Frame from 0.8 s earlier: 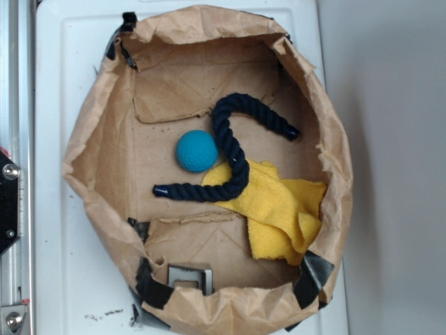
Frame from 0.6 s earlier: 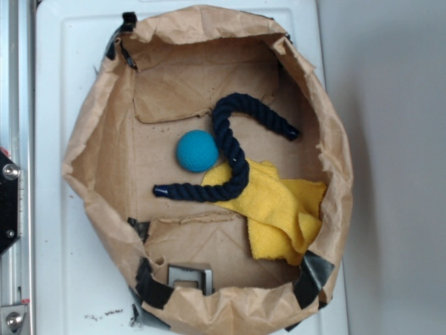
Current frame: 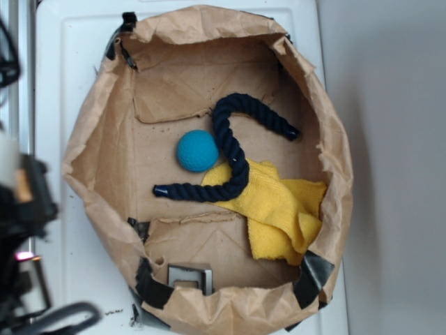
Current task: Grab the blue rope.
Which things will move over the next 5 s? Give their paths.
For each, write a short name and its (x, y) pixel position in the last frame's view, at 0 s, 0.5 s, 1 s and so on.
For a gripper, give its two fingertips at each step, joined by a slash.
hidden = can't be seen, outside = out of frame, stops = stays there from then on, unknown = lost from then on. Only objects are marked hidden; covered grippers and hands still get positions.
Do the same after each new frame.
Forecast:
black robot gripper: (17, 209)/(29, 264) (163, 193)/(170, 250) (192, 109)/(233, 159) (220, 113)/(255, 160) (227, 111)/(259, 157) (200, 114)/(236, 158) (175, 117)/(221, 149) (188, 119)/(239, 142) (202, 127)/(250, 149) (209, 138)/(252, 161) (215, 149)/(246, 169)

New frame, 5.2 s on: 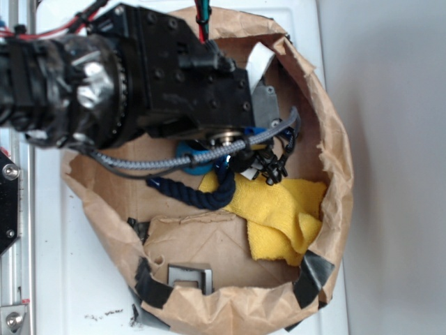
dark blue rope: (222, 153) (219, 154) (218, 155) (218, 155) (218, 155) (218, 155) (218, 155) (218, 155) (217, 150) (203, 153) (198, 159)
teal dimpled ball: (195, 154) (194, 155) (193, 156) (192, 156) (192, 156) (192, 156) (192, 156) (192, 156) (191, 153) (182, 157) (179, 157)
black robot gripper: (220, 152)/(242, 167) (218, 153)/(235, 165) (213, 154)/(230, 166) (213, 132)/(230, 144) (222, 119)/(243, 144) (225, 109)/(254, 148) (222, 103)/(248, 143) (221, 105)/(244, 143) (224, 112)/(240, 139) (212, 121)/(223, 143) (202, 131)/(215, 154)

